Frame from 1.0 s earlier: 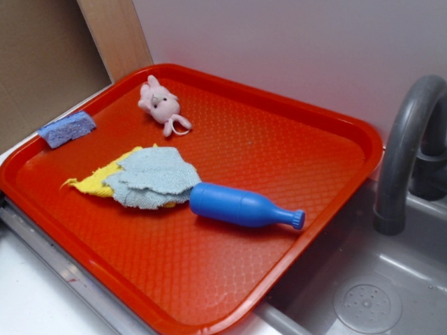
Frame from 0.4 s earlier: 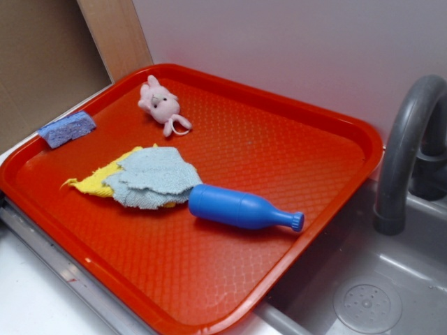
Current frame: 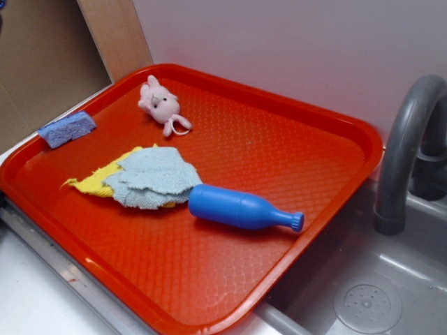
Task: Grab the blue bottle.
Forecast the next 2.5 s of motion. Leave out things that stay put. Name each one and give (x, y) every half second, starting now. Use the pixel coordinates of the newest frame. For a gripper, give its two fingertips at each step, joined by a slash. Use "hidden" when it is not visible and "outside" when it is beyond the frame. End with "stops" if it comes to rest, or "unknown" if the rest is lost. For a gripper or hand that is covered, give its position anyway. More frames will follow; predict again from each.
robot's right gripper: outside (83, 41)/(61, 73) (167, 104)/(138, 140) (216, 165)/(186, 203) (244, 205)/(214, 243) (245, 214)/(222, 247)

